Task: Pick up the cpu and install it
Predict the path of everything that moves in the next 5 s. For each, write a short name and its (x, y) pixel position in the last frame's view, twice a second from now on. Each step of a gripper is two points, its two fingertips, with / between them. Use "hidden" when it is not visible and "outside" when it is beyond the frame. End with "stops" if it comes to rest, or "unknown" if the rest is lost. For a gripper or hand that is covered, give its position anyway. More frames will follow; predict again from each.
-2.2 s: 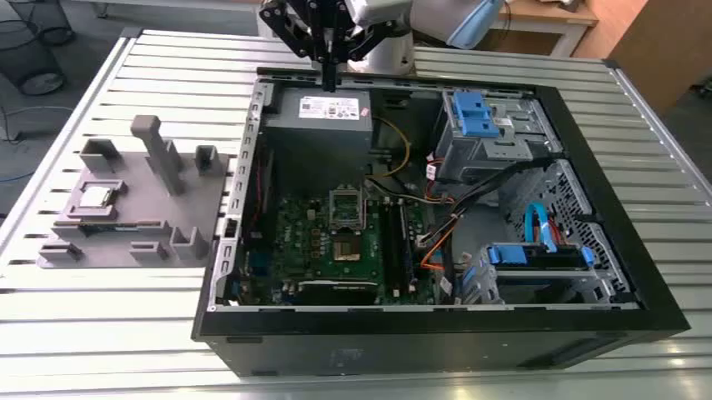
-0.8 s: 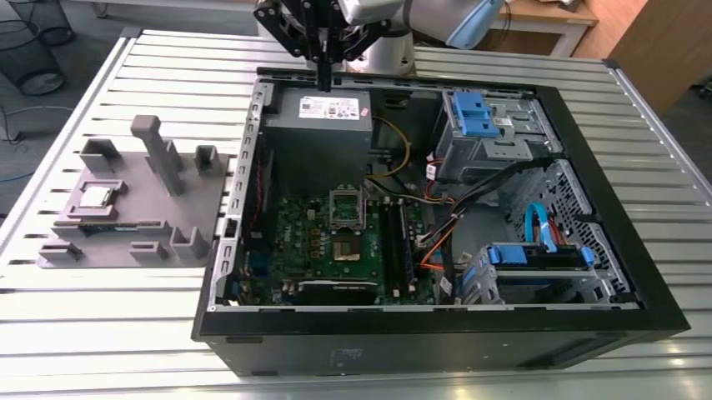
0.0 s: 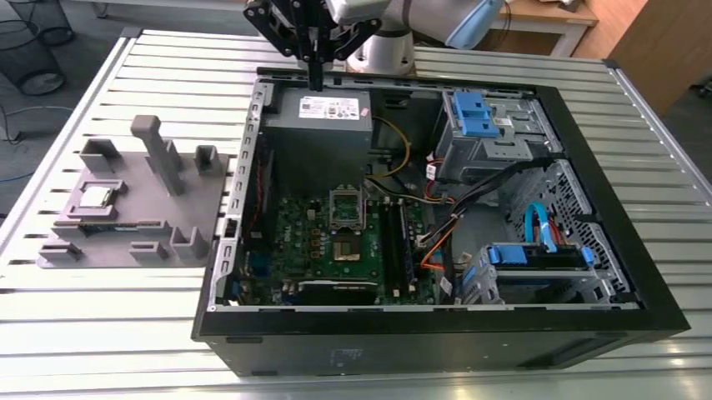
gripper: (319, 91)/(318, 91) (313, 91)/(312, 91) (311, 91)/(310, 91) (311, 91)/(310, 91) (309, 91)/(308, 91) (304, 91)/(303, 91) (297, 91)/(296, 91) (290, 91)/(290, 91) (278, 91)/(277, 91) (273, 91)/(273, 91) (272, 91)/(271, 91)

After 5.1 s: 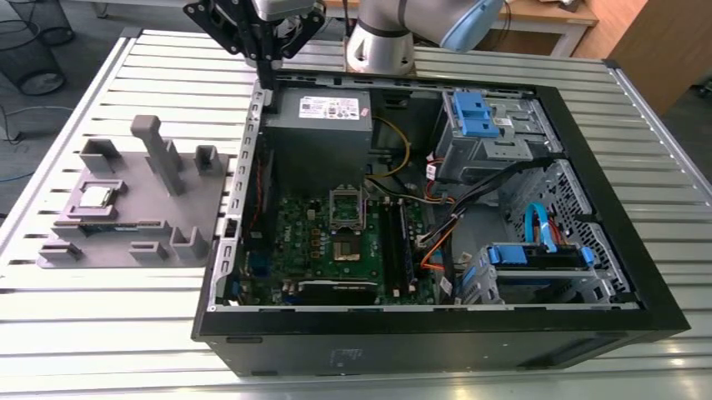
gripper: (271, 91)/(270, 91) (265, 91)/(265, 91) (258, 91)/(258, 91) (250, 91)/(249, 91) (240, 92)/(239, 92) (229, 92)/(229, 92) (219, 92)/(219, 92) (210, 92)/(210, 92) (201, 93)/(200, 93) (192, 94)/(191, 94) (187, 96)/(187, 96)

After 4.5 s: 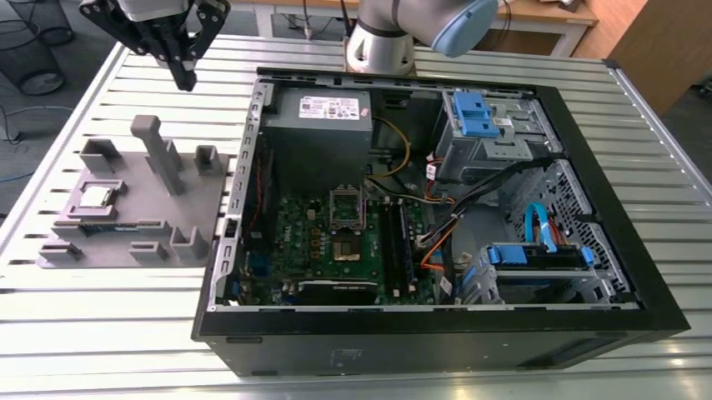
gripper: (192, 94)/(191, 94) (187, 96)/(187, 96) (186, 97)/(185, 97) (185, 97)/(185, 97) (185, 97)/(185, 97) (184, 100)/(183, 100) (180, 105)/(179, 105) (173, 109)/(172, 109) (164, 111)/(164, 111) (156, 113)/(155, 113) (148, 114)/(148, 114)

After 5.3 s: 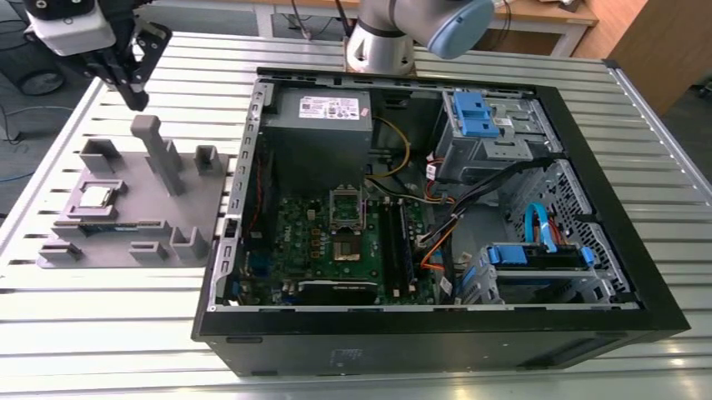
gripper: (145, 115)/(144, 115) (141, 117)/(140, 117) (136, 120)/(136, 120) (132, 123)/(132, 123) (128, 126)/(127, 126) (126, 127)/(125, 127) (125, 128)/(124, 128) (123, 128)/(123, 128) (121, 129)/(120, 129) (117, 130)/(116, 130) (111, 133)/(111, 133)

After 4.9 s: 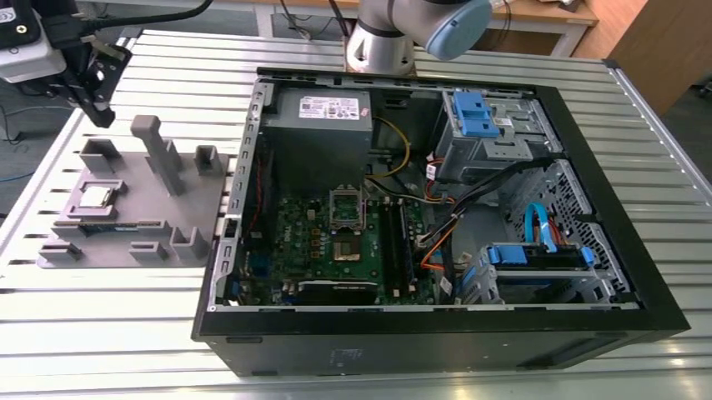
gripper: (112, 133)/(112, 133) (107, 137)/(106, 137) (102, 141)/(102, 141) (97, 147)/(97, 147) (93, 151)/(93, 151) (92, 154)/(92, 154) (93, 155)/(92, 155) (93, 155)/(92, 155) (92, 155)/(92, 155) (87, 156)/(87, 156) (80, 159)/(79, 159)

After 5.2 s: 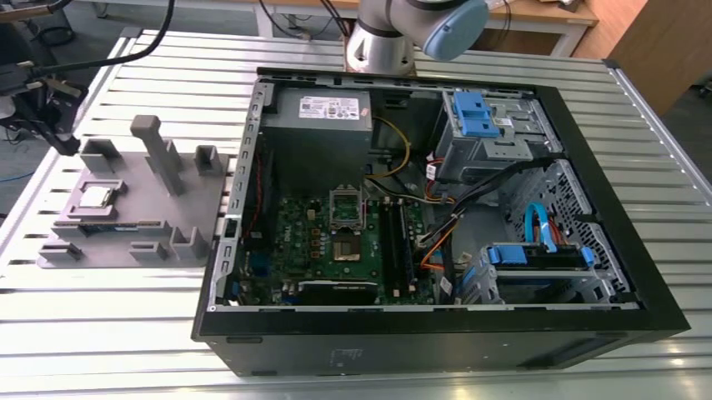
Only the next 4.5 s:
gripper: (79, 161)/(78, 161) (79, 167)/(79, 167) (81, 172)/(80, 172) (81, 175)/(81, 175) (82, 175)/(81, 175) (82, 176)/(81, 176) (84, 178)/(83, 178) (86, 183)/(86, 183) (92, 194)/(92, 194) (93, 195)/(92, 195)

